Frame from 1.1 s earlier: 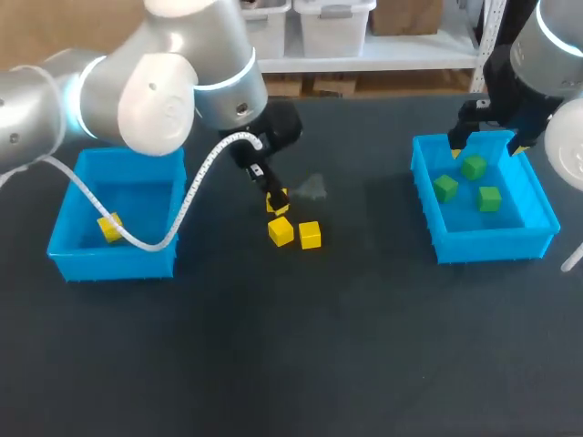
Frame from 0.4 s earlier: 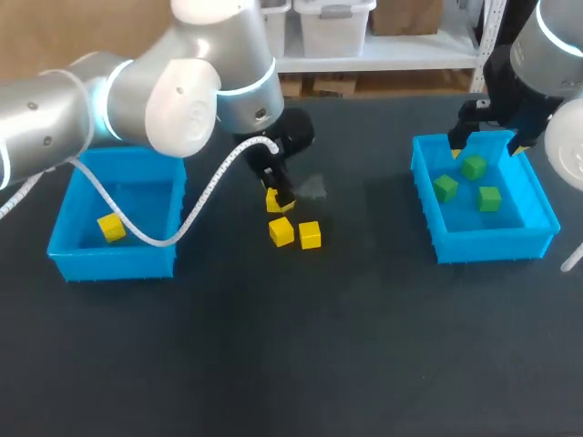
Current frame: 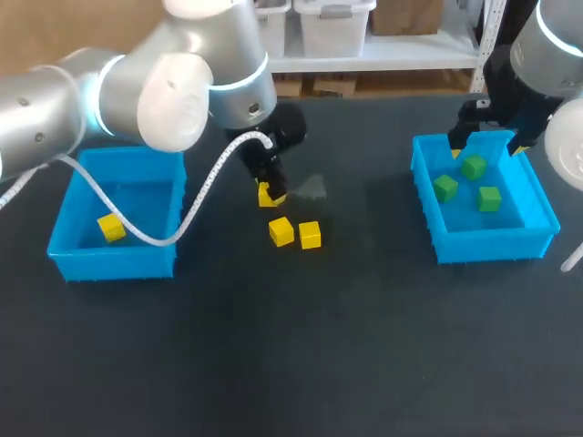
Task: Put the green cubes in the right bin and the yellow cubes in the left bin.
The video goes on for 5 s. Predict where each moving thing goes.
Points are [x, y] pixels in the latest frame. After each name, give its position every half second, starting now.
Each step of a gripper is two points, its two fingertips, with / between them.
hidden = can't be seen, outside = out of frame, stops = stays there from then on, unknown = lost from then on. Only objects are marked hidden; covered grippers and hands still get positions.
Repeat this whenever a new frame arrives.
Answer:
yellow cube: [270, 194] [246, 171] [186, 143] [153, 192] [135, 221] stops
robot's left gripper: [266, 188]/[276, 202] [243, 165]/[256, 178] [182, 136]/[198, 148] [118, 158]/[137, 169] [115, 174]/[155, 196] [163, 161]/[198, 189] [219, 165]/[246, 197] [247, 184]/[270, 218] [266, 202]/[287, 237] [267, 221]/[287, 257] [274, 220]/[290, 248]

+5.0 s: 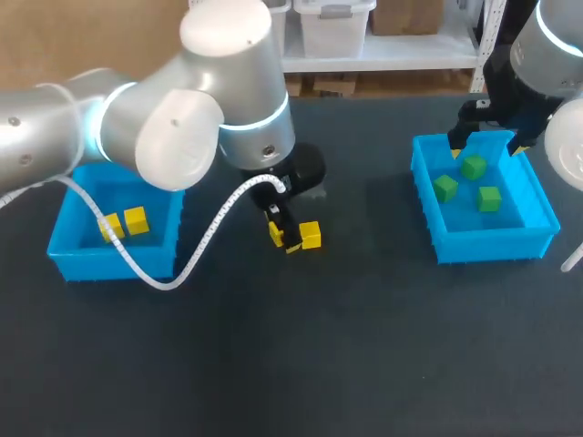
yellow cube: [281, 232] [274, 223] [241, 185] [204, 193] [167, 201] [138, 208] stops
robot's left gripper: [274, 220]/[290, 248] [273, 219]/[281, 231] [240, 180]/[250, 190] [169, 153]/[183, 162] [120, 179]/[142, 190] [143, 161]/[183, 185] [218, 151]/[248, 180] [265, 169]/[286, 204] [287, 196]/[304, 233] [298, 206]/[314, 243] [300, 219]/[314, 256]

